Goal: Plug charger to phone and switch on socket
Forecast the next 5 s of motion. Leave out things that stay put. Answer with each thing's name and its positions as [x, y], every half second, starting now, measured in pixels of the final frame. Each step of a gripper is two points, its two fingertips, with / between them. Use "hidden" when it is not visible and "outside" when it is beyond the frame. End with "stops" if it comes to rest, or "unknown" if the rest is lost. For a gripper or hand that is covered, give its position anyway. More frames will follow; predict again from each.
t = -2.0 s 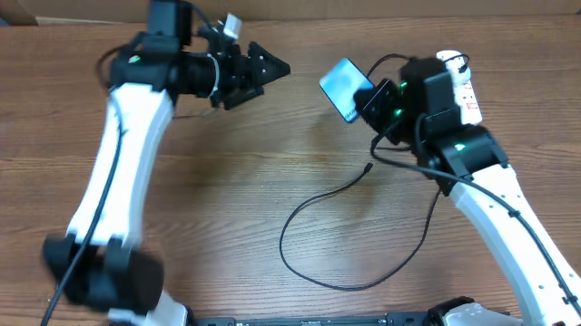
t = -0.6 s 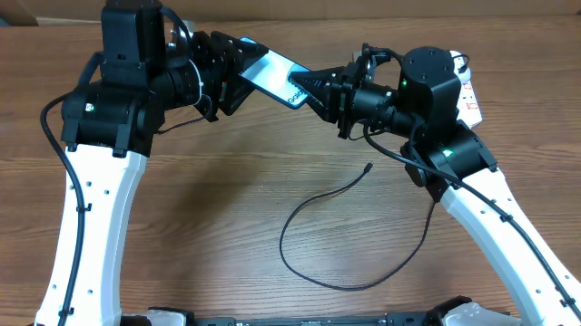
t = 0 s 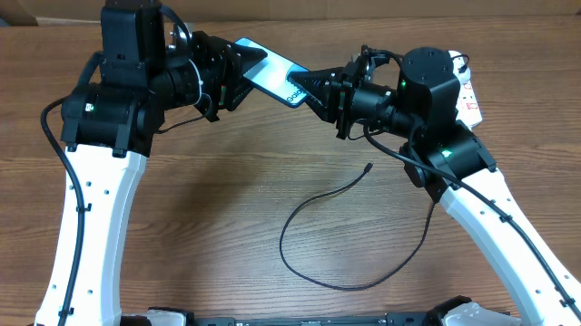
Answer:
Galaxy phone with blue screen: [271, 72] [265, 70] [260, 72] [233, 99] [213, 132] [227, 141] stops
robot's left gripper: [260, 77]/[263, 59] [259, 72]/[261, 65] [257, 68]/[257, 68] [206, 102]/[207, 101] [209, 131]/[210, 131] [225, 138]/[225, 138] stops
robot's right gripper: [291, 82]/[291, 82] [288, 81]/[288, 81] [270, 82]/[274, 110] [299, 117]/[328, 147] [347, 150]/[384, 176] [370, 153]/[397, 177] [364, 167]/[380, 184] [365, 169]/[379, 184] [363, 168]/[375, 181] [362, 166]/[371, 177] [362, 168]/[367, 174]

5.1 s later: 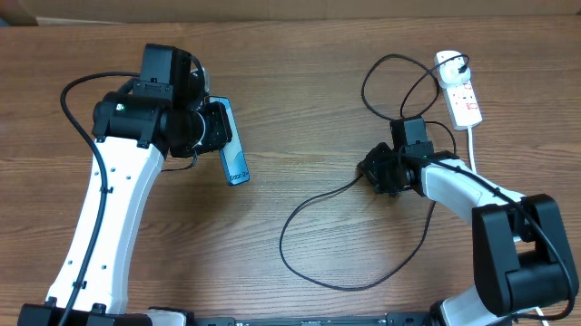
Galaxy phone with blue screen: [229, 141] [229, 141] [249, 133] [267, 110] [274, 88] [275, 78] [264, 87] [264, 98] [268, 103] [272, 108] [266, 109]
black charger cable plug: [368, 168] [364, 168] [358, 161] [348, 153] [323, 163] [295, 181] [292, 176] [292, 173] [289, 173] stops
robot's left gripper: [226, 137]/[227, 137] [226, 137]/[227, 137] [236, 132]/[237, 132] [273, 105]/[273, 105] [271, 78]/[271, 78] [273, 71]/[273, 71] [260, 81]/[261, 81] [264, 92]/[264, 92] [269, 98]/[269, 98] stops
robot's right gripper: [362, 168]/[367, 174] [364, 171]/[365, 172] [360, 172]/[360, 172] [346, 157]/[346, 157] [324, 177]/[324, 177] [296, 193]/[296, 193] [294, 189]/[294, 189] [293, 186]/[293, 186] [292, 185]/[292, 185] [288, 185]/[288, 185] [287, 185]/[287, 185]

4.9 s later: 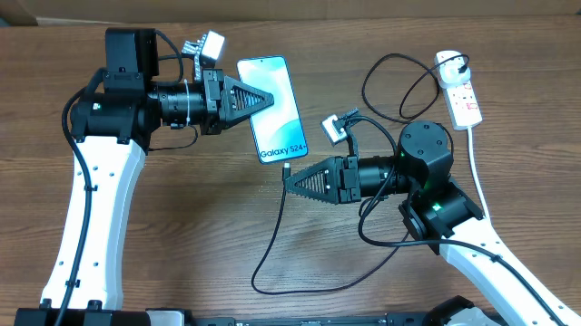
Galaxy phone with blue screen: [272, 110] [239, 105] [212, 114] [209, 116] [207, 118] [207, 122] [207, 123] [209, 123] [222, 115] [252, 92] [261, 91]
black charger cable plug: [286, 172] [291, 168] [314, 170] [325, 172] [332, 174] [328, 177] [329, 177] [328, 175] [321, 167] [303, 158] [284, 183]
robot's left gripper: [270, 101]/[270, 101] [245, 93]/[245, 93] [207, 112]/[207, 112] [204, 114]/[205, 114] [204, 116]/[204, 116] [204, 118]/[205, 117] [205, 120]/[205, 119] [205, 121]/[205, 120] [219, 111]/[220, 111] [256, 78]/[256, 78] [259, 84]/[259, 84]
robot's right gripper: [287, 185]/[287, 185] [289, 181]/[289, 181] [317, 175]/[317, 175] [341, 179]/[341, 179] [333, 167]/[344, 181] [325, 168]/[334, 181] [329, 172]/[333, 178] [331, 174]/[331, 174] [325, 169]/[325, 169] [293, 159]/[293, 159] [285, 192]/[285, 192]

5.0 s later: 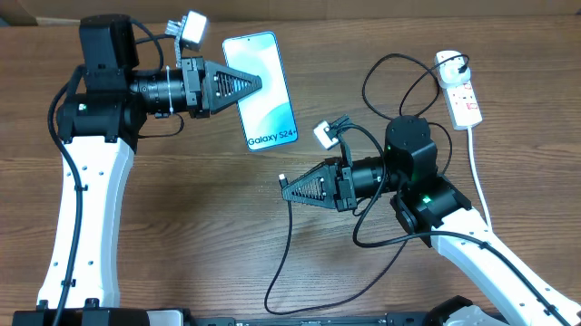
Galaxy phone with blue screen: [261, 91] [261, 95] [262, 97] [263, 98] [265, 100] [265, 100] [267, 101] stops
black charger cable plug: [284, 183] [282, 174] [282, 168] stops
robot's left gripper: [259, 84]/[259, 84] [259, 86]/[259, 86] [260, 90]/[260, 90] [263, 92]/[263, 92] [263, 92]/[263, 92] [263, 92]/[263, 92] [266, 93]/[266, 93] stops
robot's right gripper: [285, 192]/[285, 192] [283, 184]/[283, 184] [283, 179]/[283, 179] [282, 174]/[282, 174] stops

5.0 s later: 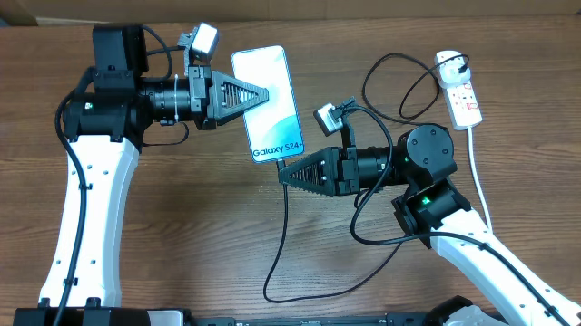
Galaxy phone with blue screen: [268, 104] [269, 107] [268, 107] [259, 101] [283, 119] [296, 134] [293, 140] stops
black charger cable plug: [281, 165] [281, 167] [283, 168] [276, 154] [291, 165] [297, 175] [294, 179] stops
robot's left gripper: [267, 97]/[267, 97] [267, 100]/[267, 100] [274, 103]/[274, 103] [242, 90]/[242, 90] [266, 107]/[266, 107] [293, 131]/[293, 131] [288, 135]/[292, 134] [270, 137]/[282, 135] [255, 129]/[258, 128] [211, 82]/[228, 80] [171, 104]/[226, 102]
robot's right gripper: [281, 173]/[281, 173] [281, 173]/[281, 173] [283, 150]/[283, 152] [285, 146]/[289, 158] [311, 147]/[332, 166] [316, 144]/[341, 161] [316, 145]/[341, 161] [316, 145]/[341, 161] [316, 147]/[342, 162] [355, 123]/[396, 141] [468, 103]/[509, 136]

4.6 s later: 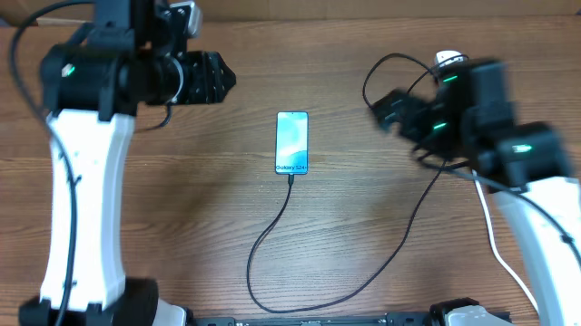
robot's left gripper: [199, 85]/[231, 82] [164, 113]/[220, 111] [145, 178]/[202, 182] [145, 224]/[202, 227] [147, 230]/[204, 223] [135, 223]/[193, 208] stops
robot's right gripper: [376, 111]/[418, 131] [467, 104]/[508, 136] [462, 103]/[502, 134] [463, 99]/[503, 129] [475, 91]/[518, 120] [496, 61]/[541, 90] [499, 63]/[542, 88] [493, 59]/[532, 81] [485, 73]/[522, 94] [474, 84]/[510, 104] [475, 83]/[511, 103]

